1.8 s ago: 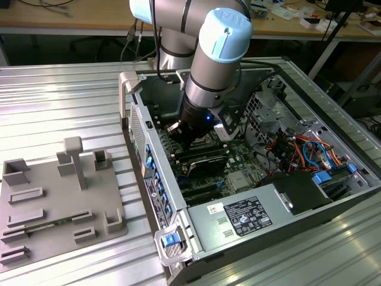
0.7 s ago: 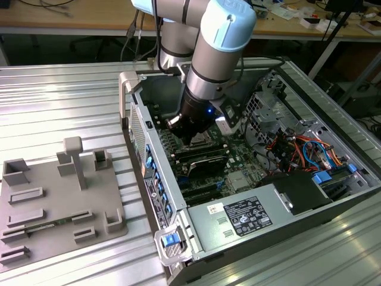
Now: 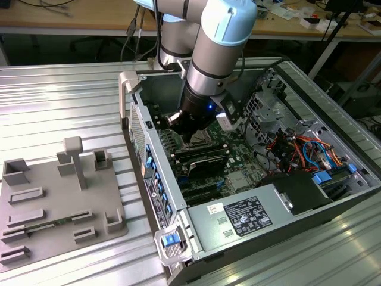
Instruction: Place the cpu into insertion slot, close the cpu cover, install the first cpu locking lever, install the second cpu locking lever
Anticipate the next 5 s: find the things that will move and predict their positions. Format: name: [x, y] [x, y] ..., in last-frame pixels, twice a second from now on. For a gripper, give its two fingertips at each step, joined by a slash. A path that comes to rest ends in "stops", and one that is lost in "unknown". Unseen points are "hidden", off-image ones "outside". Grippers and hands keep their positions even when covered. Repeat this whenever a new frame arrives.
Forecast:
gripper: [188, 138]/[188, 138] [188, 133]/[188, 133] [194, 132]/[194, 132] [204, 130]/[204, 130] [207, 130]/[207, 130] [209, 132]/[209, 133] [211, 135]/[210, 135] [212, 138]/[212, 138] [209, 139]/[209, 139] stops

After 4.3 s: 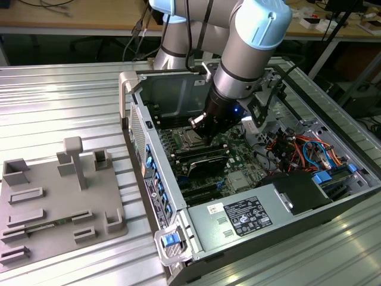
gripper: [208, 140]/[208, 140] [208, 140]/[207, 140] [208, 139]/[208, 139] [206, 141]/[206, 141] [201, 143]/[201, 143] [196, 145]/[196, 145] [192, 146]/[192, 146] [191, 146]/[191, 146] stops

